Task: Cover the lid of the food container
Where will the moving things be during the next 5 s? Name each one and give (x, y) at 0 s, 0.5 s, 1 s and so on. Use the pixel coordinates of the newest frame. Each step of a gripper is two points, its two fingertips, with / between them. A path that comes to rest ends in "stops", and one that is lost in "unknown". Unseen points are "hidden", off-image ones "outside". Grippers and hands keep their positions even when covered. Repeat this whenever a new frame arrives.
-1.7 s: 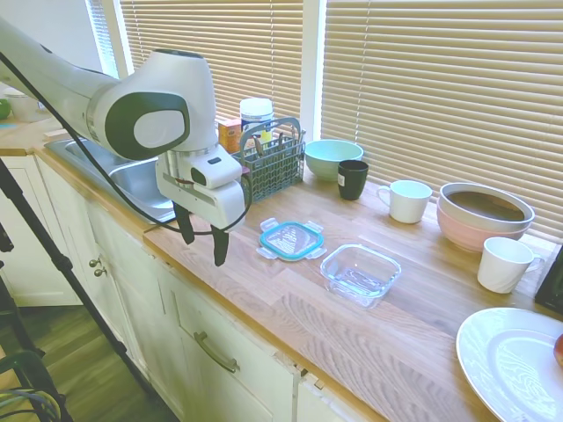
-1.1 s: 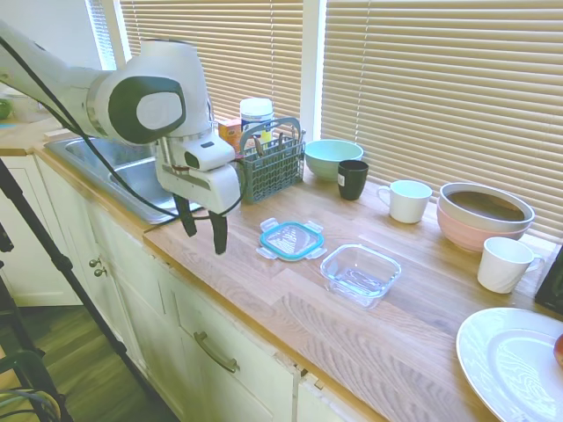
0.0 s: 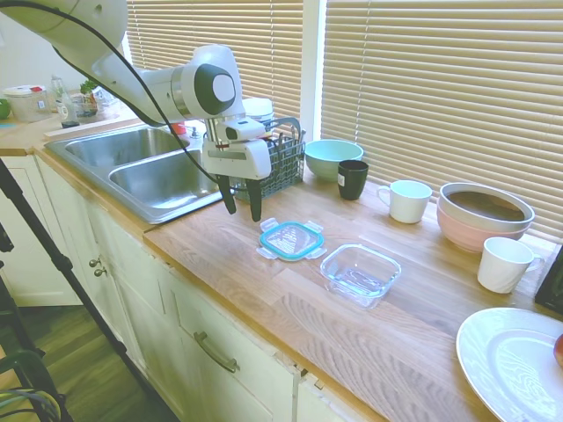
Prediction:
clear lid with teal rim: (291, 241) (291, 241) (291, 241) (292, 241) (292, 241) (296, 243) (299, 245) (298, 243) (284, 233) (263, 221) (257, 214)
gripper: (254, 216)/(233, 210) (269, 217)/(249, 213) (282, 220)/(261, 218) (285, 226)/(265, 225) (284, 226)/(264, 226) (279, 228)/(267, 228) (276, 230)/(270, 230) (273, 229)/(273, 229) (264, 207)/(264, 207) (246, 187)/(246, 187) (250, 181)/(250, 181)

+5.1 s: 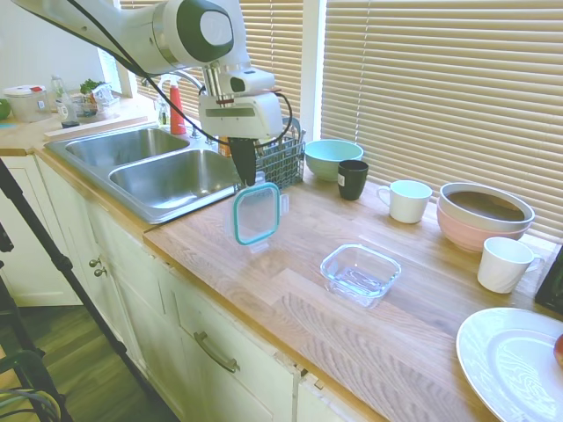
clear lid with teal rim: (256, 214) (273, 218) (292, 221) (312, 221) (326, 224) (333, 230) (343, 238) (352, 247) (357, 253) (356, 257) (357, 259)
gripper: (251, 180)/(251, 180) (266, 180)/(266, 180) (289, 186)/(289, 186) (309, 181)/(309, 181) (327, 185)/(327, 185) (339, 200)/(339, 200) (359, 215)/(359, 215) (373, 239)/(373, 239) (381, 255)/(381, 255) (382, 265)/(382, 265) (385, 270)/(385, 270)

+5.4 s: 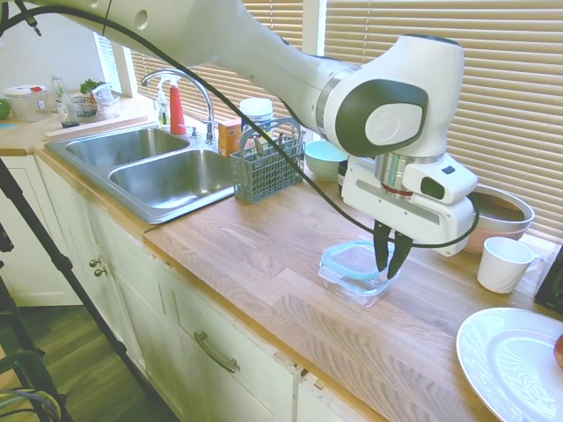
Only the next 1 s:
gripper: (387, 269)/(385, 268) (400, 268)/(383, 258) (400, 259)/(367, 240)

